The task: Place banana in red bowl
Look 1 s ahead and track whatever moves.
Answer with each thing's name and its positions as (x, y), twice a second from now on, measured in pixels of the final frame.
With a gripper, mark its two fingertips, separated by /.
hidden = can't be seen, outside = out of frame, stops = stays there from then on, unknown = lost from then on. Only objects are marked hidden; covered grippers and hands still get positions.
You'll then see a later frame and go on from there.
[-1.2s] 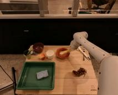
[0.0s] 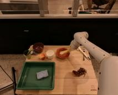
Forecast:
robot's right gripper: (71, 52)/(69, 49) (72, 55)/(68, 46) (72, 55)/(67, 45)

